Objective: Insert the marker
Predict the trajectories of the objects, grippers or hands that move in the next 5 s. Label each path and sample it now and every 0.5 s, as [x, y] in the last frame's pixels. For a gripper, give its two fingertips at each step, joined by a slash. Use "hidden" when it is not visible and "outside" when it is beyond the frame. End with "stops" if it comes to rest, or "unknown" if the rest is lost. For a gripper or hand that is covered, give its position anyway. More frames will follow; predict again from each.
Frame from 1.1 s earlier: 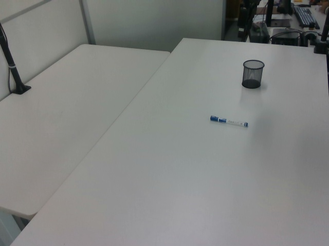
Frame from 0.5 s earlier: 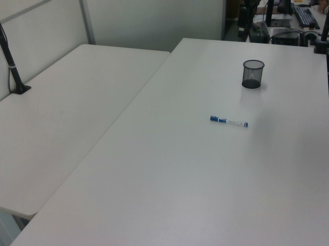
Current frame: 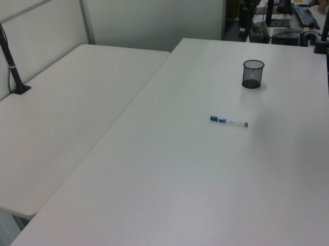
blue and white marker: [229, 121] [229, 121] [229, 121] [229, 121] [229, 121] [229, 116] [228, 86] [242, 58] [246, 51] [246, 55] [246, 62]
gripper: [249, 29]/[242, 38] [245, 45]/[244, 55] [232, 79]/[228, 90] [224, 104]/[220, 114] [221, 110]/[216, 119] [219, 119]/[218, 121] [219, 76]/[217, 77] [237, 47]/[236, 49] [238, 42]/[237, 44] [236, 50]/[234, 52] [240, 54]/[239, 56]

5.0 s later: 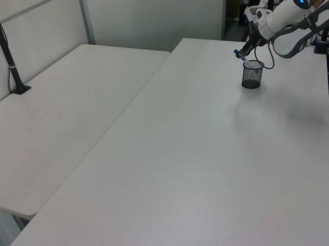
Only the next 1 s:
blue and white marker: [246, 61] [251, 70] [251, 70]
gripper: [240, 54]/[239, 56] [248, 41]/[238, 50] [262, 20]/[251, 28]

